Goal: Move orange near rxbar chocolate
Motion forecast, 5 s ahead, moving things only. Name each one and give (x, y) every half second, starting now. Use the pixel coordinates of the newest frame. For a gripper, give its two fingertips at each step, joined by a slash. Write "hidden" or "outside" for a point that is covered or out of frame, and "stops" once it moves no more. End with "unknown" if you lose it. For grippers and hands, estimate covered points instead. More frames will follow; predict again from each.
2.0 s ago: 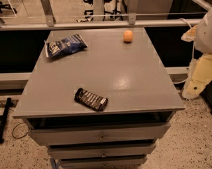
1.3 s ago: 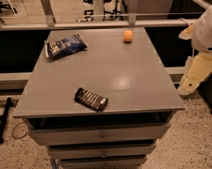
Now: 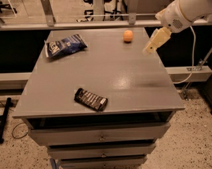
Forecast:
orange: (128, 36) (128, 36) (128, 36) (128, 36) (128, 36) (128, 36) (128, 36) (130, 35) (130, 37) (128, 42) (124, 47)
robot gripper: (144, 53)/(156, 16) (138, 53)/(152, 19) (131, 51)/(147, 22) (126, 48)/(145, 24) (123, 45)/(143, 26) (123, 43)/(139, 29) (123, 39)/(131, 31) (125, 37)/(128, 31) (125, 40)/(128, 33) (123, 46)/(125, 38) (120, 51)/(121, 43)

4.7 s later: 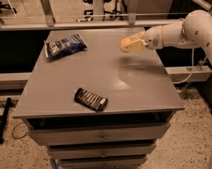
orange: (126, 45) (124, 49) (121, 56) (115, 66) (106, 80) (101, 84) (100, 85) (102, 85) (107, 84) (112, 84) (114, 84)
robot gripper: (122, 49)/(123, 41) (119, 53)/(120, 44) (116, 60)/(117, 51) (112, 71)/(112, 60) (104, 86)/(103, 74) (99, 91)/(98, 78) (98, 93)/(96, 79) (99, 94)/(96, 77) (101, 100)/(97, 72) (103, 104)/(97, 68) (106, 105)/(99, 68)

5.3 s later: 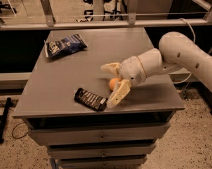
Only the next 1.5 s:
robot gripper: (109, 105)/(101, 68) (112, 106)/(105, 68) (115, 106)/(110, 67) (125, 95)/(119, 55)

